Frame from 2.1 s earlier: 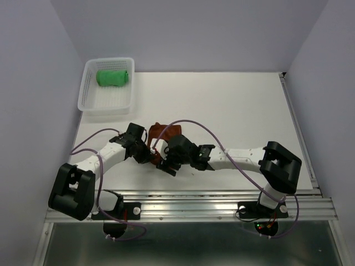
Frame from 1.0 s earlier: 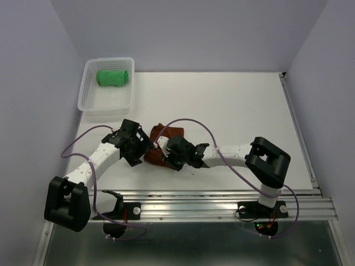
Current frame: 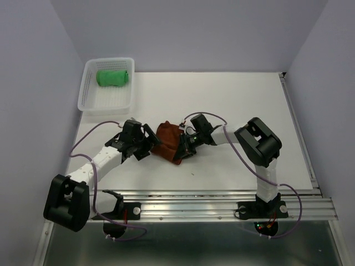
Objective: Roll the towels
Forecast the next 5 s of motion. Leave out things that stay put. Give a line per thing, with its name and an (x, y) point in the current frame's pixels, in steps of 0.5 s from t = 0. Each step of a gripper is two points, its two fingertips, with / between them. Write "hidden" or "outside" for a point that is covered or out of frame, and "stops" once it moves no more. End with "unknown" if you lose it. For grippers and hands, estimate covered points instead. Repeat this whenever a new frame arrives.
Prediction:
brown towel: (169, 142) (171, 141) (172, 141) (171, 145) (172, 146) (172, 144) (172, 143) (171, 141) (172, 139) (172, 137) (172, 135)
robot's left gripper: (149, 153)/(162, 142) (154, 151)/(161, 146) (158, 148)/(159, 148) (156, 154)/(157, 153) (155, 155)/(156, 154) (156, 156)/(157, 155) (152, 156)/(160, 150) (147, 153)/(160, 143) (151, 149)/(165, 139) (155, 145)/(167, 136) (163, 138)/(165, 136)
robot's right gripper: (174, 160)/(175, 160) (174, 159)/(175, 159) (174, 146)/(181, 143) (165, 162)/(172, 149) (169, 170)/(174, 156) (172, 169)/(176, 160) (173, 163)/(174, 162) (174, 156)/(175, 155) (174, 151)/(175, 151) (175, 147)/(176, 148) (175, 141)/(182, 141)

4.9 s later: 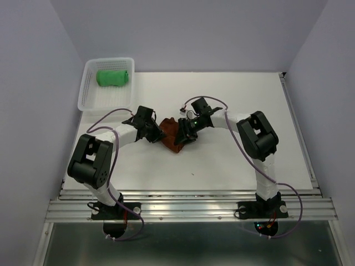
brown towel: (172, 135) (172, 136) (172, 140) (175, 142) (173, 145) (165, 152) (167, 147) (169, 144) (169, 141) (168, 139) (156, 116)
robot's left gripper: (162, 138)/(165, 136) (164, 139)/(166, 137) (164, 146)/(166, 144) (164, 147)/(166, 145) (156, 149)/(167, 139) (149, 150)/(163, 138) (150, 151)/(164, 140) (155, 152)/(168, 141) (162, 148)/(171, 139) (167, 142)/(170, 139) (156, 119)/(159, 116)
robot's right gripper: (174, 144)/(179, 145) (171, 150)/(178, 140) (170, 158)/(177, 146) (172, 160)/(177, 152) (172, 158)/(174, 156) (171, 156)/(173, 154) (173, 151)/(174, 151) (173, 147)/(175, 148) (174, 146)/(176, 147) (171, 142)/(179, 147) (185, 115)/(198, 115)

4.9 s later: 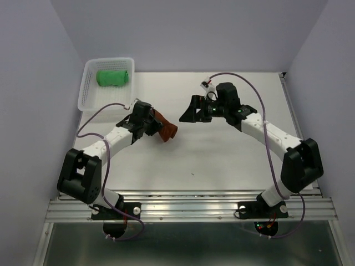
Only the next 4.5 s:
brown towel: (162, 125) (132, 79) (113, 73) (109, 69) (113, 83) (113, 89) (113, 91) stops
robot's left gripper: (159, 127)/(162, 124) (130, 82)/(133, 78) (112, 76)/(114, 73) (109, 72)/(111, 69) (113, 87)/(115, 84) (111, 93)/(113, 90) (110, 96)/(113, 89) (109, 102)/(114, 90) (106, 102)/(113, 89) (103, 97)/(110, 82)
robot's right gripper: (179, 120)/(190, 120) (195, 110)/(211, 111) (192, 114)/(208, 115) (187, 114)/(203, 114) stops

